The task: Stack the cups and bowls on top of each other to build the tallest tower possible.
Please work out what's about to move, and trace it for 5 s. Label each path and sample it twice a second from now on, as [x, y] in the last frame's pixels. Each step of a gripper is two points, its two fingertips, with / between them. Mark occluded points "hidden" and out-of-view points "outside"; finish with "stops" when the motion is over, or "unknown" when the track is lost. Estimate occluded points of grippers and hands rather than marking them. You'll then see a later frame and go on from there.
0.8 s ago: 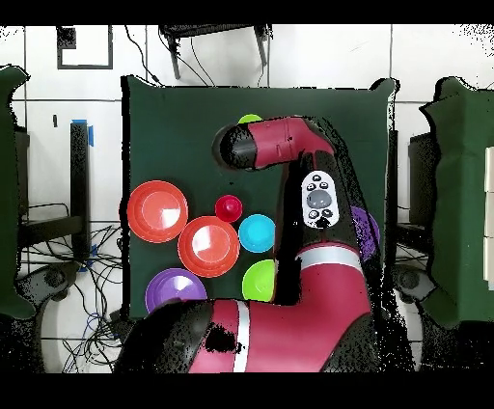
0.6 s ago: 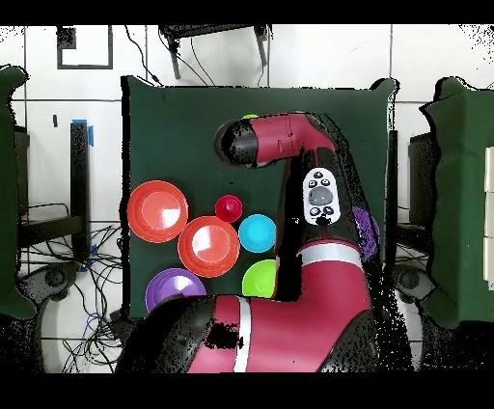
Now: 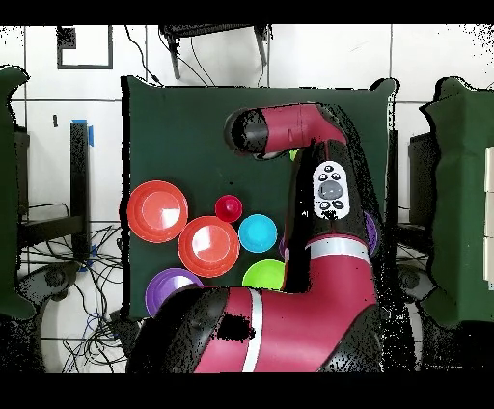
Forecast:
gripper: [266, 135]/[279, 128] [271, 134]/[284, 126] [269, 133]/[283, 126] [265, 133]/[279, 124] [276, 135]/[291, 127] [303, 146]/[319, 140] [322, 154]/[337, 148] [312, 165]/[326, 160] [295, 175]/[308, 170] [294, 174]/[307, 168] [296, 170]/[309, 165]

